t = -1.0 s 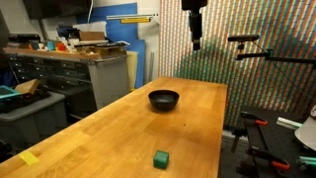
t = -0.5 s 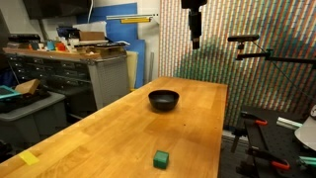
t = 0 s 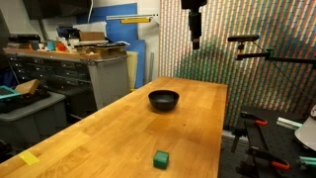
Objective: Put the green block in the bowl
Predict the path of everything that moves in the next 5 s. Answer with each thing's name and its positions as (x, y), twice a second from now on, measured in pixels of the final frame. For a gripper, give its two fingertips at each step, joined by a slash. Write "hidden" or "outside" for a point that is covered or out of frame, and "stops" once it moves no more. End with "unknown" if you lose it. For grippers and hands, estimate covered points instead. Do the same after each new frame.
green block: (161, 160) (161, 160) (161, 160) (161, 160) (161, 160) (161, 160) (161, 160) (161, 160) (161, 160) (161, 160) (165, 143)
gripper: (194, 40)/(196, 48) (191, 48)/(190, 57) (176, 69)/(170, 80) (157, 94)/(147, 110) (153, 115)/(142, 136) (148, 134)/(136, 156) (151, 141)/(139, 166) (159, 147)/(148, 172) (164, 151)/(156, 172) (162, 156)/(158, 167) (165, 142)/(160, 152)

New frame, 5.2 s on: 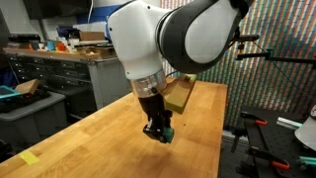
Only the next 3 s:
green block: (166, 134) (173, 105) (177, 86) (173, 89) (169, 92) (165, 95) (161, 100)
gripper: (168, 131)/(163, 141) (174, 103)/(170, 110) (178, 85)/(173, 90) (177, 84)/(172, 88) (171, 90)/(167, 93) (165, 96)/(160, 99) (163, 98)/(155, 102)

